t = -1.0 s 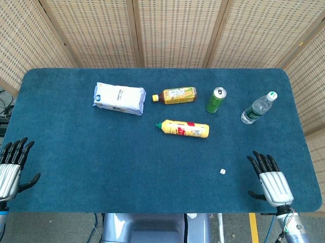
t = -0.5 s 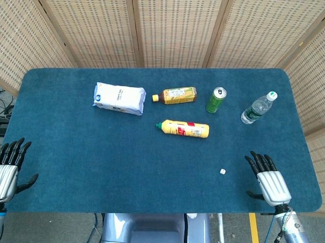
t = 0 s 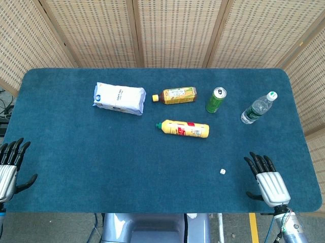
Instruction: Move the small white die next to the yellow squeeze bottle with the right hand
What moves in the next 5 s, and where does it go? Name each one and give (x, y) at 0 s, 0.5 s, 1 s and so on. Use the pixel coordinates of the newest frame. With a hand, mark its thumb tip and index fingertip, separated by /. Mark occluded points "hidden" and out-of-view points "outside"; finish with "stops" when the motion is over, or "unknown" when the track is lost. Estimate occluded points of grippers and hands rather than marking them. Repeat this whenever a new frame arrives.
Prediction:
left robot hand: (37, 175)/(29, 143) (36, 176)/(29, 143) (37, 176)/(30, 143) (39, 177)/(32, 144) (39, 177)/(33, 144) (39, 177)/(33, 144) stops
right robot hand: (247, 193)/(245, 158) (243, 191)/(240, 160) (231, 186)/(227, 163) (223, 182)/(220, 165) (222, 179)/(220, 165) (222, 178)/(220, 166) (221, 178)/(219, 167) (220, 177)/(219, 168) stops

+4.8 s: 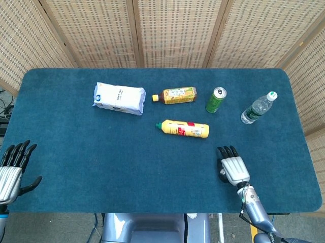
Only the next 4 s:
small white die: (222, 172) (223, 171) (224, 171) (224, 171) (223, 168) (220, 160) (220, 146) (214, 151) (197, 151)
right robot hand: (220, 175)/(220, 169) (221, 174)/(221, 169) (223, 174)/(223, 168) (223, 174)/(223, 168) (222, 171)/(222, 165) (219, 163)/(219, 157) (219, 149)/(219, 143) (220, 150)/(218, 137) (222, 155)/(219, 139)

